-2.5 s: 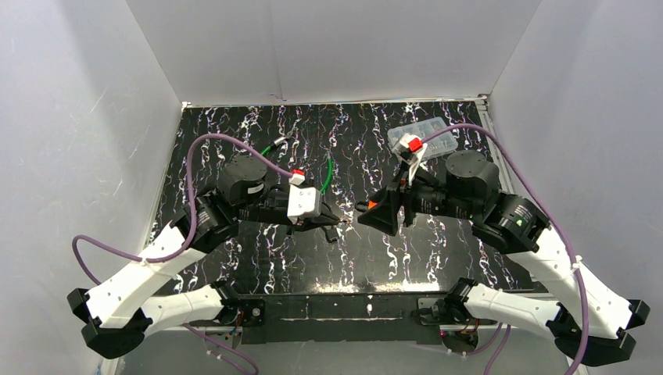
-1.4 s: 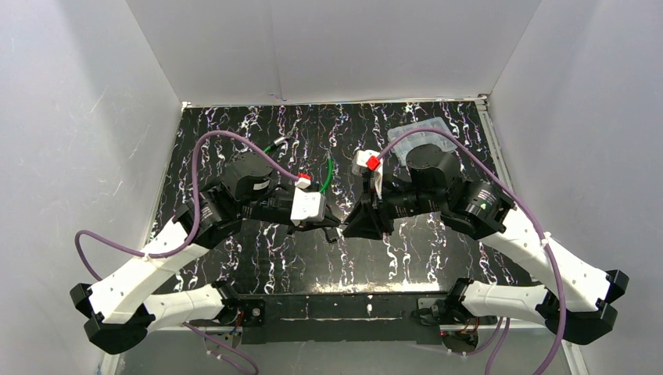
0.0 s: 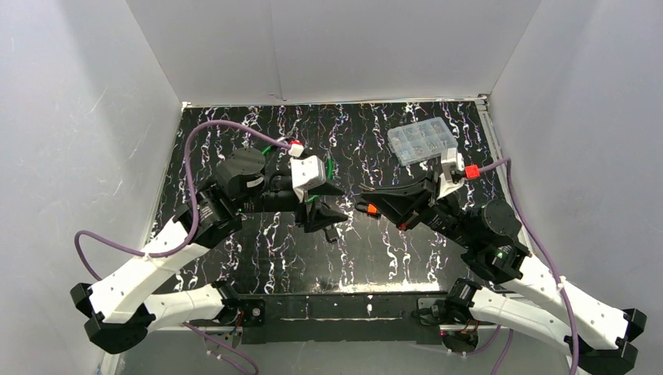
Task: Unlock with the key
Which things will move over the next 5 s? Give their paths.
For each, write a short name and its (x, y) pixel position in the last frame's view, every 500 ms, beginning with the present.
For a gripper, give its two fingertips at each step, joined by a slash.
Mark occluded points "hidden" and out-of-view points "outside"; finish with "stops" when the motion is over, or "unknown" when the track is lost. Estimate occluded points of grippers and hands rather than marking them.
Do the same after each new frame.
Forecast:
small silver key: (359, 193) (356, 194) (354, 196) (353, 197) (336, 211) (345, 202) (349, 192) (351, 184) (351, 183) (351, 182) (359, 200)
robot's left gripper: (345, 194)/(348, 216) (351, 187)/(355, 208) (355, 196)/(355, 206) (354, 196)/(354, 198) (332, 204)/(332, 205) (347, 191)/(347, 191) (347, 185)/(347, 185) (349, 180)/(349, 180) (353, 174)/(353, 174) (354, 171)/(354, 171) (357, 165)/(349, 169)
robot's right gripper: (362, 190)/(362, 190) (358, 191)/(358, 191) (356, 192)/(356, 192) (355, 192)/(355, 192) (373, 207)/(377, 192) (358, 196)/(367, 183) (359, 181)/(361, 178) (356, 181)/(355, 179) stops

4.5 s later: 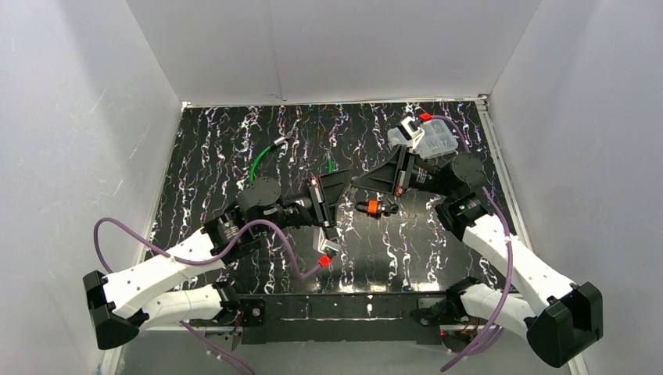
black cable padlock: (325, 222) (325, 222) (325, 222) (325, 222) (325, 222) (325, 222) (325, 222) (327, 222) (336, 183) (343, 166) (346, 162)
small silver key: (351, 182) (359, 200) (369, 222) (381, 241) (388, 249) (388, 249) (388, 248) (388, 247) (386, 239) (382, 220) (380, 208)
robot's left gripper: (354, 171)/(354, 171) (357, 165)/(349, 169) (320, 137)/(318, 170) (312, 204)/(307, 236) (326, 220)/(315, 240) (325, 218)/(319, 228) (326, 228)/(319, 236) (324, 233)/(323, 234) (339, 183)/(339, 185) (347, 172)/(347, 174) (353, 172)/(353, 174)
robot's right gripper: (353, 180)/(353, 180) (354, 183)/(354, 183) (372, 215)/(372, 215) (389, 239)/(389, 239) (392, 243)/(392, 243) (391, 241)/(391, 241) (391, 240)/(391, 240) (392, 240)/(392, 240) (389, 234)/(389, 234) (386, 212)/(386, 212) (385, 199)/(385, 199)

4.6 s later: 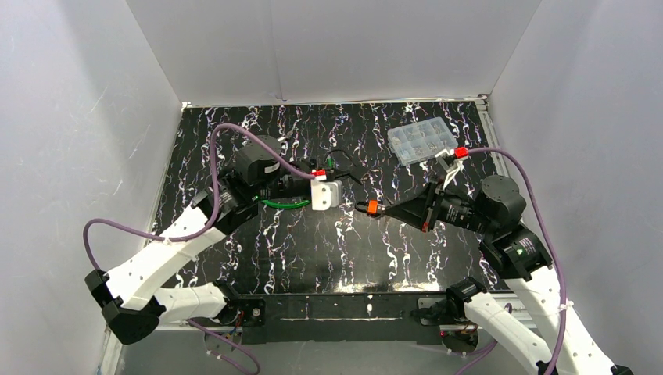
black cable padlock: (345, 165) (347, 161) (349, 157) (351, 151) (351, 150) (351, 149) (349, 145) stops
small silver key: (380, 214) (380, 206) (380, 199) (378, 188) (378, 184) (378, 180) (373, 177) stops
robot's left gripper: (350, 172)/(350, 175) (354, 171)/(354, 173) (353, 166)/(353, 168) (358, 160)/(358, 161) (359, 161)/(359, 162) (358, 159)/(358, 161) (354, 155)/(354, 156) stops
robot's right gripper: (385, 208)/(385, 208) (385, 198)/(385, 198) (385, 191)/(385, 191) (384, 182)/(384, 182) (384, 179)/(384, 179) (383, 177)/(383, 177) (376, 177)/(376, 177) (377, 176)/(377, 176) (376, 175)/(376, 175) (375, 173)/(375, 173) (371, 176)/(371, 176)

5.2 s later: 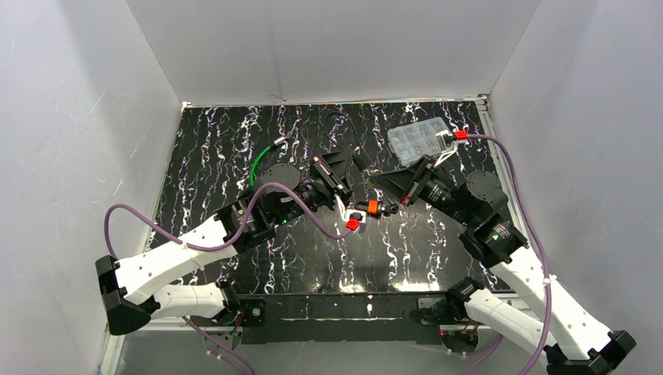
black cable padlock: (347, 142) (348, 144) (348, 144) (348, 144) (347, 144) (344, 141) (344, 142) (342, 145) (340, 155) (337, 167) (340, 179)
robot's left gripper: (353, 152)/(352, 153) (354, 153)/(353, 154) (354, 153)/(353, 155) (354, 153)/(353, 155) (353, 154)/(353, 155) (350, 151)/(350, 153) (351, 153)/(350, 154) (350, 157)/(350, 158) (351, 162)/(350, 164) (373, 181)/(362, 196) (353, 156)/(345, 185)

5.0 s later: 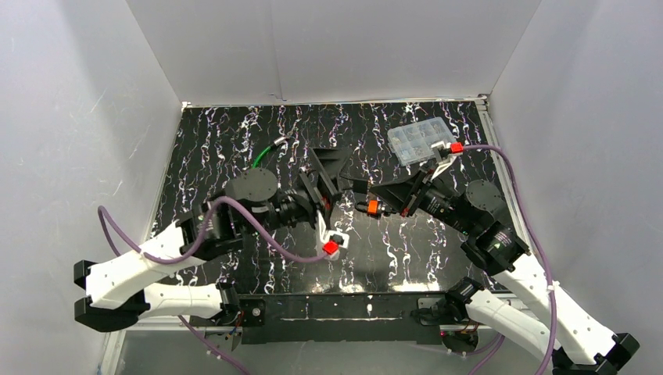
black cable padlock: (340, 180) (340, 187) (340, 188) (338, 190) (333, 194) (334, 195) (334, 194) (334, 194) (335, 195) (339, 198) (341, 198)
small silver key: (370, 189) (372, 191) (371, 192) (368, 195) (363, 199) (363, 205) (364, 203) hidden hidden hidden hidden
robot's left gripper: (352, 152)/(345, 184) (344, 164)/(339, 206) (357, 177)/(350, 199) (353, 188)/(352, 192) (347, 190)/(346, 194) (351, 194)/(350, 198) (350, 193)/(350, 195) (352, 194)/(351, 196) (352, 193)/(350, 199) (359, 185)/(348, 222) (359, 193)/(356, 207)
robot's right gripper: (372, 186)/(372, 186) (375, 187)/(375, 187) (373, 188)/(373, 188) (369, 192)/(369, 192) (360, 194)/(360, 194) (364, 202)/(374, 188) (361, 201)/(369, 183) (357, 206)/(365, 187) (354, 200)/(355, 197) stops

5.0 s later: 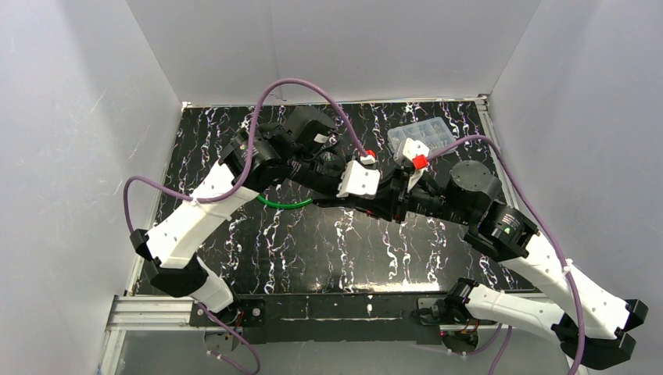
black cable padlock: (341, 198) (341, 198) (336, 196) (330, 196) (327, 198) (327, 198) (329, 198) (334, 190) (337, 176) (339, 166) (340, 167)
robot's left gripper: (359, 193)/(356, 207) (359, 193)/(356, 206) (356, 186)/(354, 200) (353, 187)/(351, 200) (352, 184)/(350, 198) (353, 182)/(351, 196) (353, 182)/(351, 196) (353, 182)/(350, 195) (361, 164)/(360, 176) (364, 163)/(363, 173) (365, 162)/(364, 172)
robot's right gripper: (355, 198)/(356, 194) (352, 205)/(359, 188) (374, 207)/(384, 183) (372, 201)/(379, 187) (362, 199)/(367, 189) (362, 197)/(364, 192) (363, 193)/(363, 193) (360, 197)/(360, 197) (363, 192)/(363, 192) stops

